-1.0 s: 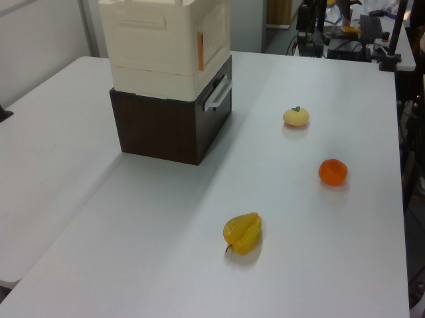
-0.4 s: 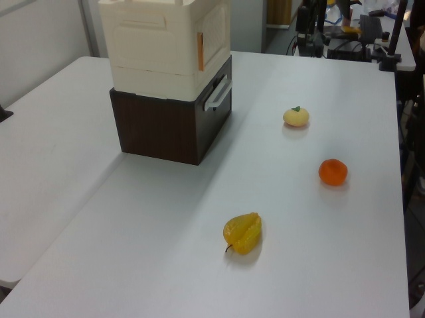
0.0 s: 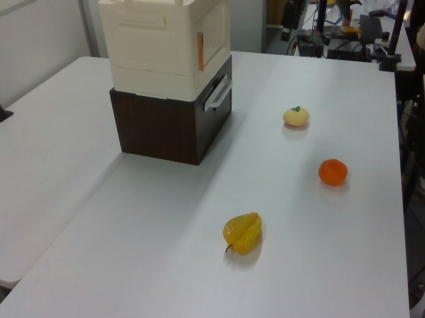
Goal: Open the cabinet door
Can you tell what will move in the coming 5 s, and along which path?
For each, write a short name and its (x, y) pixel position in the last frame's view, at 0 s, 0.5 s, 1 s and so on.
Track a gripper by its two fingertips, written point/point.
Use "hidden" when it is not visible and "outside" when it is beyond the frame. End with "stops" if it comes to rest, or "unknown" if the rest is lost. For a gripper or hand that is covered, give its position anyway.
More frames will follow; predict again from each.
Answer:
gripper: (294, 30)/(286, 41) (258, 33)/(250, 46) (220, 43)/(208, 54) (209, 42)/(199, 52) (208, 44)/(201, 53) (209, 52)/(204, 58) (210, 52)/(203, 58) (208, 48)/(201, 55) (206, 49)/(201, 54) (205, 51)/(202, 53) (207, 51)/(205, 53)

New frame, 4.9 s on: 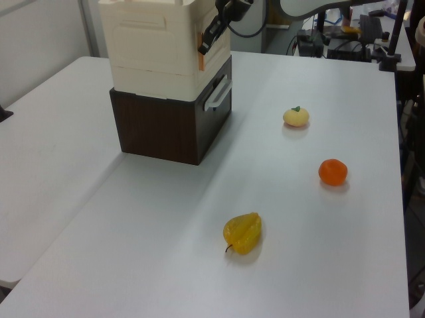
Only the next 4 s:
cream cabinet door with orange handle: (213, 36) (219, 36) (226, 36) (231, 36) (234, 36) (241, 35) (258, 30) (266, 24) (269, 19)
gripper: (205, 51)/(203, 53) (218, 51)/(215, 54) (244, 43)/(234, 54) (250, 16)/(240, 27) (226, 7)/(214, 16) (237, 23)/(223, 35) (274, 20)/(263, 35) (284, 25)/(275, 39) (293, 43)/(284, 55)

